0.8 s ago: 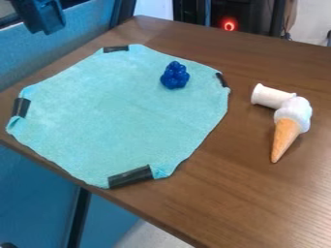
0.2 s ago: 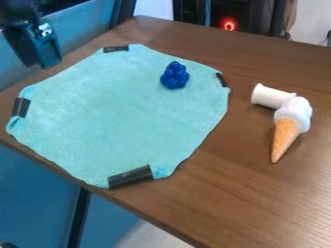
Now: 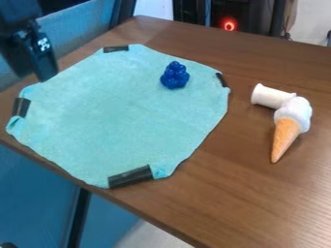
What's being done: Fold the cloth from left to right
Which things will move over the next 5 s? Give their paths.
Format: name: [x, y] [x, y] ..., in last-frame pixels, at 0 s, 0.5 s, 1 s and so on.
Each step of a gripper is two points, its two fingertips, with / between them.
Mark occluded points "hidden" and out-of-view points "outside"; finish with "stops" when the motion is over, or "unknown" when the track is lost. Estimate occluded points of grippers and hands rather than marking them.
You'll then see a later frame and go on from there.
turquoise cloth with black tape: [119, 114] [119, 114] [119, 114] [119, 114] [118, 114] [116, 114] [122, 112] [139, 109] [150, 106] [160, 100] [165, 102]
black robot gripper: [48, 79]/[24, 76] [42, 90]/[11, 87] [35, 100]/[0, 98] [32, 114]/[0, 114] [25, 115]/[4, 114] [23, 104]/[9, 101] [38, 84]/[27, 80] [81, 55]/[69, 52] [134, 41]/[122, 40] [177, 41]/[165, 41] [193, 51]/[177, 53]

